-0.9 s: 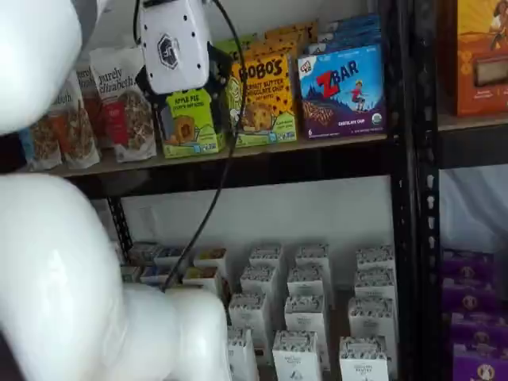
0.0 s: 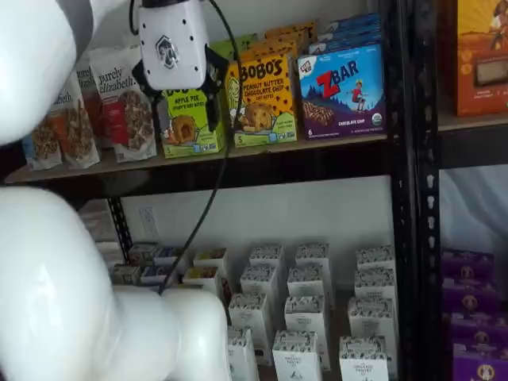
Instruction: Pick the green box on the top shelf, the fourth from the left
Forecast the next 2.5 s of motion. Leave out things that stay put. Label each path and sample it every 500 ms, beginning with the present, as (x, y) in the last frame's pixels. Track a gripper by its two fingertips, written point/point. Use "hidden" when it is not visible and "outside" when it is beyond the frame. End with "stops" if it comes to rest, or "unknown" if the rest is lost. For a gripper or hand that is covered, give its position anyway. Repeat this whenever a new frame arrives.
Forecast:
white robot gripper with black fingers: (157, 139)/(212, 131) (155, 132)/(206, 124) (152, 122)/(198, 115) (151, 114)/(195, 107) (155, 104)/(198, 96) (161, 95)/(202, 88)

